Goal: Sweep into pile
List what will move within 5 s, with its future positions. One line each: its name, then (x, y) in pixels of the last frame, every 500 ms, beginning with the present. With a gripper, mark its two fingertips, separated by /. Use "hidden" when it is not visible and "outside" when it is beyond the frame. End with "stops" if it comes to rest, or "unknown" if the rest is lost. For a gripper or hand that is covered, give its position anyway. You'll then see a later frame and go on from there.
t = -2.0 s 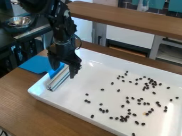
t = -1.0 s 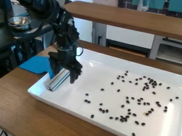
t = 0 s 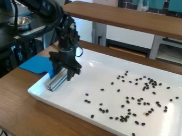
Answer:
silver aluminium bar: (60, 77) (62, 81) (69, 88) (78, 93) (93, 100) (115, 112) (122, 114) (110, 99) (99, 85) (92, 74) (99, 79)
black beans: (136, 99) (136, 100) (136, 100) (136, 100) (137, 100) (141, 102) (144, 104) stops
black robot gripper: (56, 74)/(69, 81) (57, 78)/(66, 84) (63, 85)/(72, 91) (73, 90)/(81, 96) (88, 98)/(96, 104) (109, 111)/(119, 117) (115, 112)/(126, 119) (104, 97)/(115, 104) (94, 83)/(103, 88) (87, 72)/(95, 77) (94, 77)/(102, 82)

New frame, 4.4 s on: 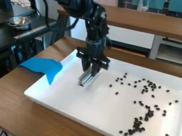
silver aluminium bar: (90, 73) (98, 78) (105, 83) (112, 88) (128, 101) (142, 113) (130, 95) (117, 76) (113, 77) (115, 84) (115, 85)
black beans: (144, 104) (144, 104) (144, 104) (145, 104) (146, 105) (152, 109) stops
black robot gripper: (85, 71)/(93, 76) (93, 76)/(101, 81) (100, 81)/(108, 86) (107, 86)/(116, 92) (123, 98)/(132, 106) (137, 111)/(147, 119) (125, 92)/(134, 99) (113, 74)/(121, 78) (108, 76)/(117, 80) (110, 83)/(119, 87) (110, 85)/(120, 89)

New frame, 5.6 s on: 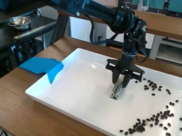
silver aluminium bar: (119, 85) (126, 85) (142, 93) (154, 99) (152, 97) (127, 89) (112, 95) (122, 114) (127, 110) (140, 114) (147, 111)
black beans: (154, 109) (155, 109) (157, 110) (158, 111) (159, 112) (159, 112) (159, 112) (159, 110) (161, 105) (162, 105) (163, 105)
white rectangular tray: (111, 96) (113, 95) (113, 95) (113, 95) (113, 95) (113, 95) (113, 95) (113, 95) (115, 92) stops
black robot gripper: (114, 84)/(124, 88) (121, 85)/(130, 89) (136, 92)/(147, 97) (148, 98)/(159, 103) (147, 96)/(158, 101) (121, 87)/(131, 92) (107, 93)/(116, 99) (116, 112)/(127, 119) (121, 109)/(132, 115) (134, 112)/(146, 119) (140, 109)/(153, 115)

